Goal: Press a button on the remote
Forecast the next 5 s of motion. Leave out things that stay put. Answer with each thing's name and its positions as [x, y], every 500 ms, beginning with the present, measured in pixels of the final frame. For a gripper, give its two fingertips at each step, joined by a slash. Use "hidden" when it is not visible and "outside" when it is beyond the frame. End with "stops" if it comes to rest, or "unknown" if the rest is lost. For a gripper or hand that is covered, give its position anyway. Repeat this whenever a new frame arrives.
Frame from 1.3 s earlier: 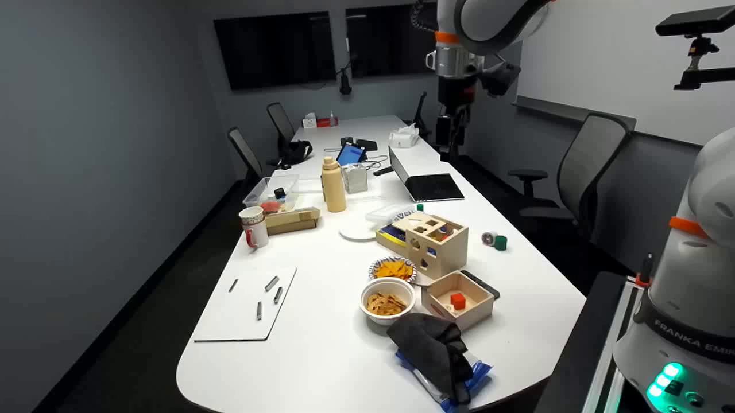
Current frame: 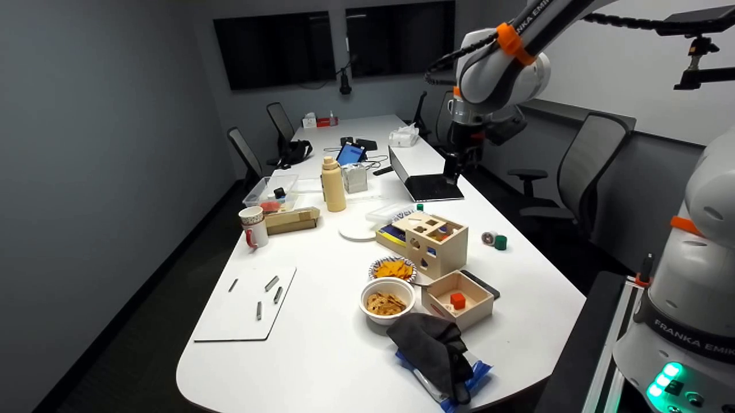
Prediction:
gripper: [468, 179]/[453, 192] [484, 218]/[464, 227] [490, 242]/[474, 248] [482, 254]/[480, 254] [479, 270]/[479, 270] [473, 279]/[473, 279] [468, 277]/[468, 277] [468, 277]/[468, 277] [468, 277]/[468, 277] [472, 271]/[471, 271] [479, 260]/[473, 263]

